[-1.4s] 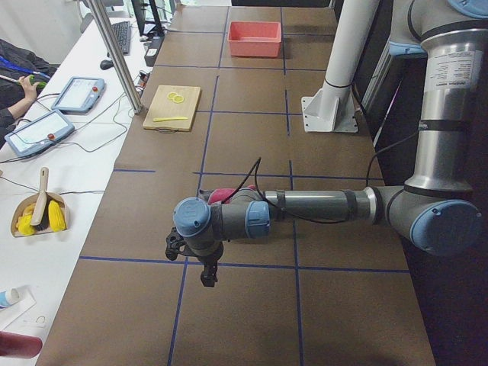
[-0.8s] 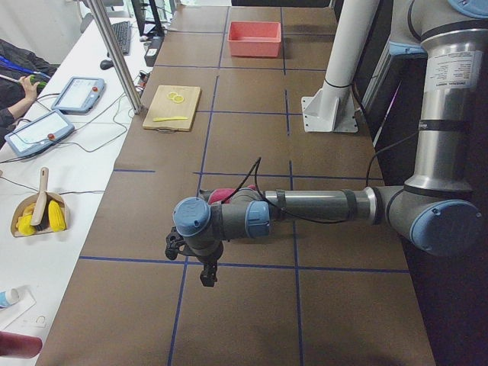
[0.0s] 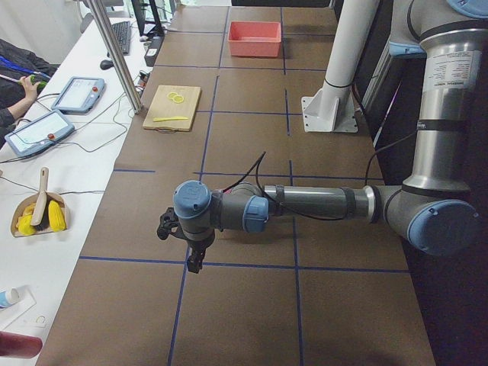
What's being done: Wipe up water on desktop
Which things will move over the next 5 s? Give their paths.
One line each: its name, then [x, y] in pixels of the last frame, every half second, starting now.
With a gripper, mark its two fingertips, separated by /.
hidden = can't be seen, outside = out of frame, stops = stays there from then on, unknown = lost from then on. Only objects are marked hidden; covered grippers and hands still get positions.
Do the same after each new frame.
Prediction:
pink cloth: [223, 203] [223, 203] [223, 203] [223, 203] [223, 203] [223, 203] [223, 204] [223, 203] [216, 179] [208, 154] [207, 134]
robot's left gripper: [200, 267]/[210, 240] [197, 247]/[207, 222] [209, 219]/[212, 194] [223, 211]/[224, 188] [227, 208]/[227, 188] [227, 205]/[227, 189] [228, 198]/[228, 196] [233, 193]/[233, 193] [230, 184]/[230, 184] [215, 150]/[215, 150] [206, 117]/[206, 116]
robot's right gripper: [244, 2]/outside [243, 1]/outside [243, 1]/outside [242, 1]/outside [242, 0]/outside [242, 0]/outside [242, 0]/outside outside outside outside [224, 10]/[222, 6]

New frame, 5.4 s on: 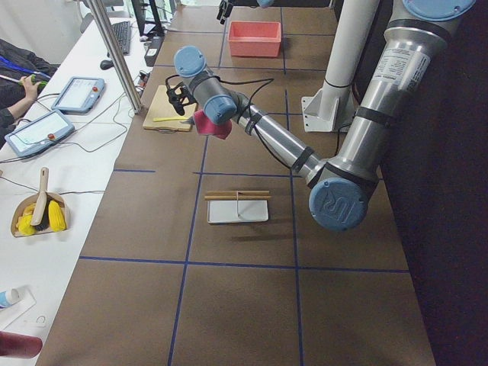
pink cloth: [213, 124] [218, 113] [224, 102] [230, 91] [234, 88] [239, 85] [242, 83] [243, 84] [244, 85] [248, 86] [251, 83]
robot's left gripper: [209, 110]/[209, 109] [217, 99]/[217, 98] [224, 87]/[223, 86] [229, 78]/[229, 78] [237, 73]/[237, 72] [240, 71]/[240, 70] [240, 70]/[240, 70] [240, 70]/[240, 70] [240, 70]/[240, 70] [241, 70]/[240, 69] [244, 76]/[236, 61]
robot's right gripper: [222, 25]/[218, 21] [232, 52]/[226, 45] [249, 73]/[240, 64] [254, 78]/[245, 69] [255, 80]/[245, 70] [255, 81]/[245, 71] [254, 81]/[246, 72] [251, 80]/[247, 76] stops

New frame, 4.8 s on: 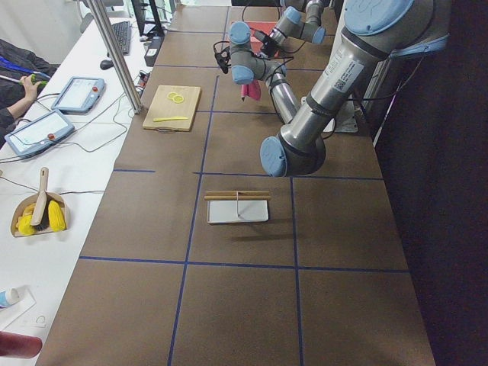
pink cloth: [251, 86] [251, 78] [251, 70] [255, 64] [260, 59] [268, 66] [268, 71] [255, 72] [242, 72] [241, 78] [251, 88]
robot's left gripper: [243, 75]/[238, 65] [240, 78]/[231, 61] [226, 88]/[217, 69] [218, 102]/[211, 82] [202, 120]/[200, 98] [212, 153]/[214, 133] [219, 167]/[222, 148] [221, 170]/[223, 150] [225, 189]/[229, 169] [220, 218]/[226, 196] [211, 230]/[218, 208]
robot's right gripper: [249, 78]/[249, 77] [248, 75]/[247, 75] [248, 65]/[248, 65] [254, 55]/[253, 55] [257, 53]/[257, 53] [269, 58]/[268, 58] [265, 71]/[265, 71] [246, 71]/[246, 71] [236, 65]/[236, 65] [236, 70]/[236, 70] [249, 85]/[250, 85]

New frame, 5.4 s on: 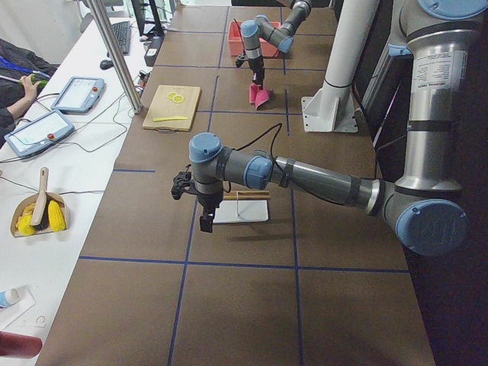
pink cloth: [258, 95] [252, 90] [246, 85] [240, 78] [236, 64] [239, 39] [246, 26] [253, 14] [256, 11] [255, 23] [253, 34]
robot's left gripper: [209, 231]/[216, 209] [208, 231]/[215, 208] [208, 230]/[215, 208] [208, 230]/[215, 208] [208, 231]/[215, 209] [208, 231]/[215, 209] [207, 242]/[215, 219] [211, 263]/[219, 237] [213, 270]/[221, 243] [212, 270]/[220, 242] [207, 267]/[216, 240]
robot's right gripper: [262, 91]/[262, 90] [260, 90]/[260, 90] [246, 81]/[246, 81] [238, 72]/[239, 72] [233, 56]/[233, 56] [237, 30]/[238, 30] [245, 9]/[245, 9] outside [255, 1]/[255, 0] [254, 3]/outside [252, 3]/outside

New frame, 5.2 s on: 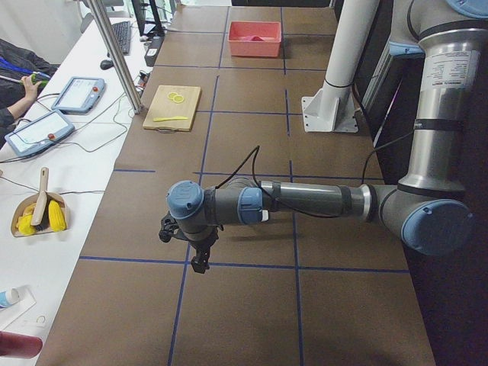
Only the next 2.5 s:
robot's left gripper: [207, 267]/[215, 240] [206, 270]/[214, 243] [208, 275]/[215, 247] stops

